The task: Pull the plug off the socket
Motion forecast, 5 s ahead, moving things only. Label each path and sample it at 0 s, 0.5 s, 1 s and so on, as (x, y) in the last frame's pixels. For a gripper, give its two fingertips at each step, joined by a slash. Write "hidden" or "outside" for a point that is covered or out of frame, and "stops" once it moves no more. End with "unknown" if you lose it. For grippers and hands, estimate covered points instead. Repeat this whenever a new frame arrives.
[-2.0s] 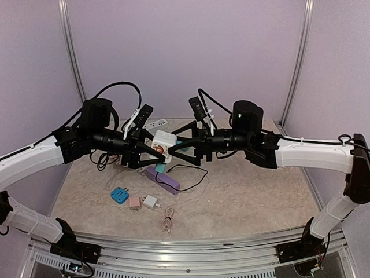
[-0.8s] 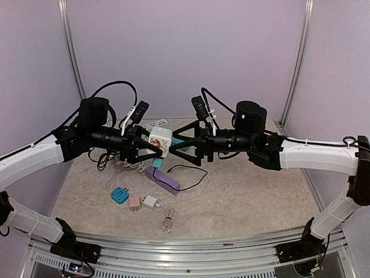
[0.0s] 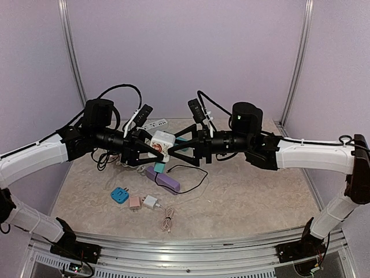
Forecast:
white cube socket: (162, 145) (162, 147) (168, 140) (174, 127) (179, 119) (179, 120) (180, 121) (179, 123) (180, 126) (183, 128) (183, 128)
teal plug with black cable: (159, 167) (159, 168) (163, 161) (168, 146) (172, 136) (173, 137) (174, 138) (175, 140) (175, 142) (177, 145) (177, 145)
robot's left gripper: (164, 148)/(162, 157) (164, 150)/(163, 158) (165, 145)/(164, 158) (162, 141)/(170, 154) (163, 132)/(174, 143) (168, 133)/(177, 141) (173, 136)/(179, 141) (174, 138)/(179, 143) (174, 141)/(179, 146) (177, 144)/(181, 149) (177, 143)/(182, 148)
robot's right gripper: (169, 152)/(170, 140) (168, 150)/(170, 142) (175, 141)/(177, 135) (185, 121)/(191, 119) (183, 121)/(191, 121) (183, 121)/(191, 122) (183, 121)/(192, 122) (180, 123)/(190, 122) (180, 126)/(190, 125) (186, 127)/(196, 128) (187, 126)/(196, 128)

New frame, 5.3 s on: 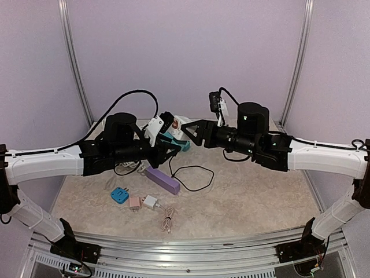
robot's right gripper: (184, 127)/(194, 127) (183, 126)/(194, 126) (187, 126)/(195, 129) (186, 125)/(195, 128) (183, 125)/(194, 126) (185, 126)/(195, 127) (188, 126)/(196, 129) (187, 127)/(197, 129) (187, 128)/(198, 129) (191, 127)/(199, 129) (191, 127)/(200, 129)

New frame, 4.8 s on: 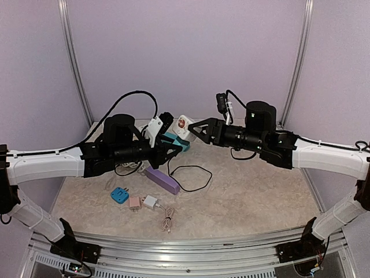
white cube socket: (186, 128) (184, 128) (184, 129) (187, 129) (187, 131) (187, 132) (189, 134) (201, 123) (204, 113) (187, 127) (184, 127)
teal plug with black cable: (179, 145) (179, 145) (179, 146) (180, 147) (180, 147) (180, 148) (181, 150) (193, 138) (194, 129) (178, 147) (175, 148)
robot's left gripper: (176, 143)/(180, 148) (176, 143)/(181, 148) (177, 144)/(181, 149) (177, 144)/(181, 149) (177, 145)/(181, 149) (177, 146)/(181, 151) (178, 148)/(181, 153) (176, 147)/(182, 156) (166, 137)/(173, 147) (175, 136)/(176, 145) (178, 140)/(179, 148)
robot's right gripper: (191, 126)/(199, 129) (191, 127)/(200, 129) (189, 128)/(199, 129) (193, 128)/(201, 130) (194, 129)/(202, 131) (192, 130)/(201, 132) (197, 133)/(204, 135) (201, 132)/(208, 133) (212, 114)/(215, 112) (197, 129)/(197, 124) (195, 130)/(193, 125)

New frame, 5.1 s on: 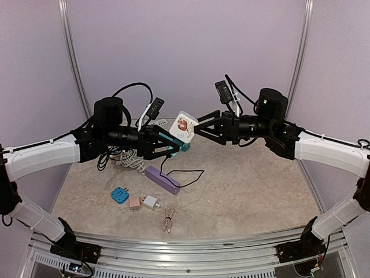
white cube socket: (184, 127) (184, 126) (182, 126) (181, 128) (181, 128) (184, 128) (191, 124) (200, 115) (209, 120) (224, 142) (230, 161)
teal plug with black cable: (175, 148) (175, 147) (174, 147) (173, 148) (172, 148) (172, 148) (172, 147) (170, 151) (161, 174) (149, 192) (144, 202)
robot's left gripper: (179, 141)/(179, 148) (179, 143)/(179, 148) (178, 145)/(178, 149) (177, 145)/(176, 149) (176, 145)/(175, 150) (177, 145)/(177, 149) (177, 145)/(177, 149) (175, 147)/(175, 151) (165, 172)/(168, 175) (147, 194)/(152, 195) (141, 205)/(148, 204)
robot's right gripper: (195, 130)/(193, 124) (194, 128)/(193, 123) (194, 127)/(193, 124) (190, 132)/(191, 125) (190, 131)/(193, 124) (195, 129)/(196, 125) (197, 133)/(199, 127) (206, 120)/(211, 114) (211, 121)/(220, 118) (222, 145)/(234, 143) (226, 163)/(239, 160)

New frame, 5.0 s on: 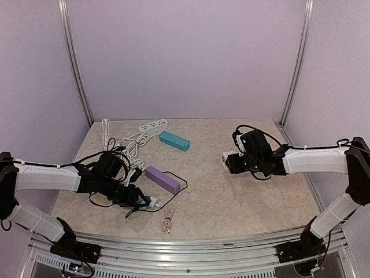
white cube socket: (230, 160) (229, 169) stops
teal plug with black cable: (144, 202) (142, 204) (143, 212) (145, 219) (145, 219) (145, 219) (145, 219) (145, 219) (146, 219) (148, 222) (149, 222)
purple power strip: (162, 180) (162, 180) (162, 180) (162, 180) (162, 180) (162, 180) (162, 180) (165, 181) (183, 188) (204, 197) (204, 209)
teal power strip: (175, 141) (175, 141) (175, 141) (175, 141) (175, 141) (175, 141) (175, 141) (175, 141) (175, 140) (180, 137) (182, 136)
pink cube socket: hidden hidden hidden (118, 157) (118, 157) (118, 157) (118, 157) (119, 157) (129, 159) (153, 153) (156, 155)
light blue plug with coiled black cable: (114, 152) (114, 152) (114, 152) (114, 152) (114, 152) (114, 152) (115, 152) (117, 152) (129, 149) (151, 142) (154, 144)
robot's left gripper: (141, 204)/(148, 204) (138, 205)/(146, 205) (132, 201)/(149, 201) (128, 182)/(145, 181) (100, 134)/(115, 129) (96, 145)/(112, 138) (106, 157)/(114, 152) (113, 157)/(114, 157) (128, 143)/(129, 143) (150, 136)/(151, 136) (153, 138)/(154, 137)
robot's right gripper: (227, 163)/(239, 160) (225, 170)/(237, 168) (225, 171)/(237, 168) (223, 166)/(239, 162) (218, 141)/(234, 136) (210, 146)/(224, 140) (211, 147)/(225, 140) (211, 146)/(226, 140) (214, 137)/(230, 132) (211, 131)/(226, 132) (184, 154)/(197, 148)

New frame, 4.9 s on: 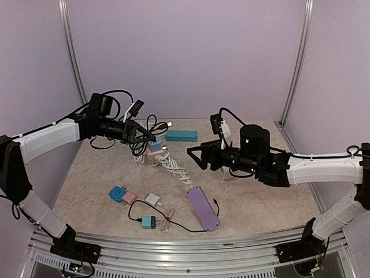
purple power strip: (203, 209) (204, 210) (204, 212) (206, 215) (205, 215) (211, 226) (213, 226) stops
white power strip: (147, 130) (147, 130) (147, 130) (147, 131) (147, 132) (147, 134) (152, 136) stops
pink cube socket: (156, 155) (156, 156) (157, 158) (158, 162) (158, 162) (175, 166) (181, 161) stops
light blue plug with coiled black cable: (154, 144) (155, 145) (156, 148) (157, 150) (159, 149) (175, 154) (185, 149) stops
robot's left gripper: (153, 138)/(153, 137) (154, 139)/(155, 139) (156, 141)/(157, 140) (159, 144)/(160, 143) (158, 144)/(161, 141) (135, 124)/(146, 122) (144, 134)/(153, 129) (162, 158)/(170, 149) (168, 165)/(176, 155) (170, 169)/(179, 158) (174, 167)/(181, 158)
robot's right gripper: (188, 151)/(201, 146) (167, 154)/(181, 147) (154, 153)/(168, 145) (153, 152)/(164, 146) (155, 153)/(166, 148) (172, 158)/(183, 153) (181, 148)/(192, 145) stops

